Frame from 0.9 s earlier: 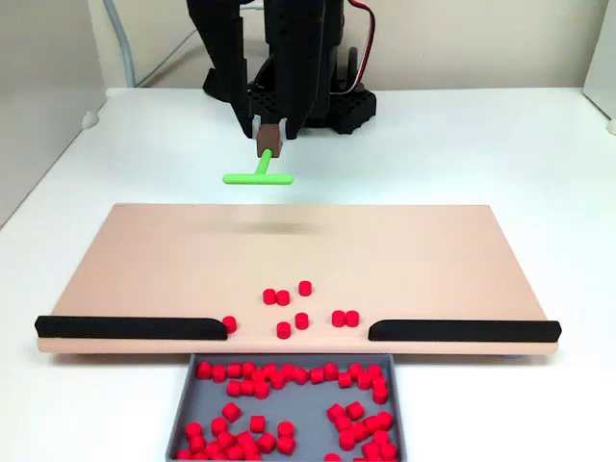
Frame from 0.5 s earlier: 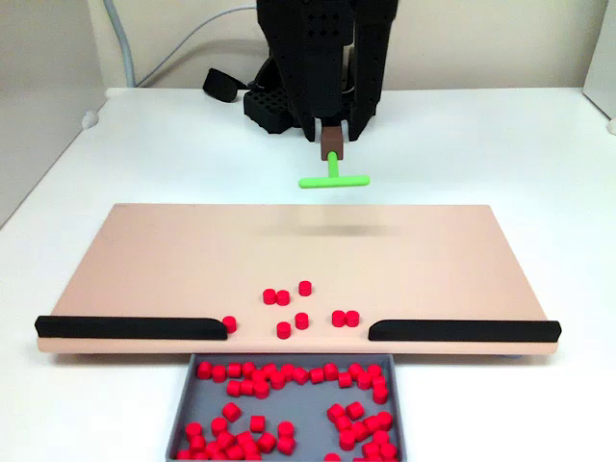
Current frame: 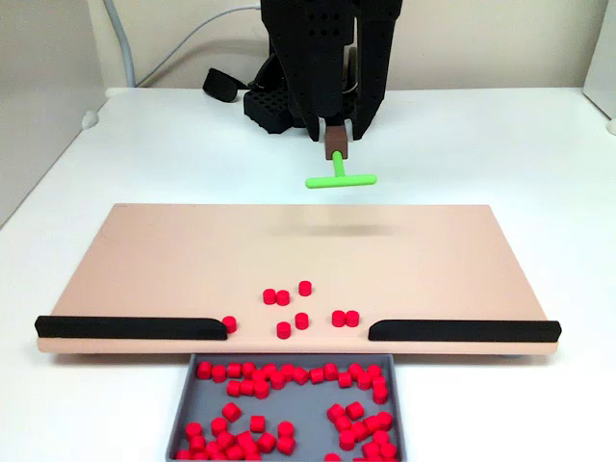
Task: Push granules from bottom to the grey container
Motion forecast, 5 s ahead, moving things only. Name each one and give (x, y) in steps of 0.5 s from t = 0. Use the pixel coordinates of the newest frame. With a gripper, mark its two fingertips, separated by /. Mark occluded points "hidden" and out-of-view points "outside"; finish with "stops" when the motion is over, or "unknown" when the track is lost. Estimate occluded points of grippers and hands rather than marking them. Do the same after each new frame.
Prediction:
green T-shaped pusher with brown handle: (338, 160) (335, 160) (329, 160) (324, 160) (320, 160) (312, 178) (302, 201) (294, 222) (290, 238) (290, 251) (290, 266)
red cylindrical granule: (305, 288) (305, 288) (305, 288) (305, 288) (305, 288) (305, 288) (305, 288) (305, 288) (305, 288) (305, 292) (304, 307)
gripper: (322, 139)/(335, 139) (320, 139)/(332, 139) (311, 139)/(325, 139) (306, 139)/(319, 139) (306, 139)/(319, 139) (304, 139)/(317, 139) (285, 165)/(300, 166) (284, 202)/(298, 203) (279, 215)/(291, 216) (274, 236)/(287, 236) (273, 253)/(286, 253)

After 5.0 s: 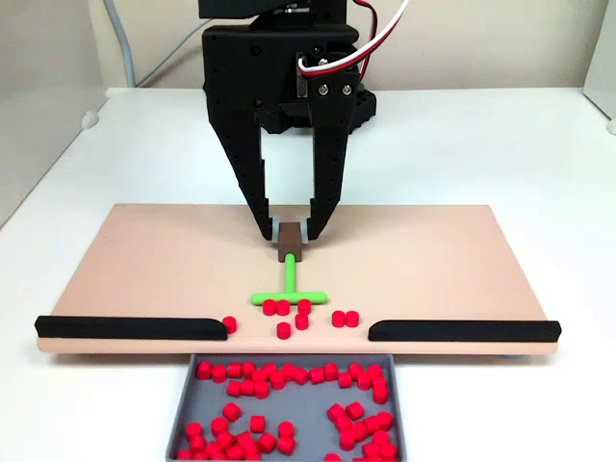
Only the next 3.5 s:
green T-shaped pusher with brown handle: (290, 266) (295, 285) (296, 309) (300, 269) (304, 230) (297, 192) (291, 154) (287, 131)
red cylindrical granule: (269, 307) (269, 332) (262, 415) stops
red cylindrical granule: (283, 307) (284, 332) (276, 423) stops
red cylindrical granule: (304, 307) (311, 331) (326, 403) stops
red cylindrical granule: (301, 321) (297, 335) (308, 407) stops
red cylindrical granule: (283, 330) (283, 404) (303, 449) stops
gripper: (273, 253)/(286, 253) (277, 273)/(292, 273) (277, 294)/(292, 294) (281, 297)/(298, 298) (294, 208)/(311, 208) (290, 134)/(305, 134) (278, 113)/(293, 113) (277, 112)/(291, 112)

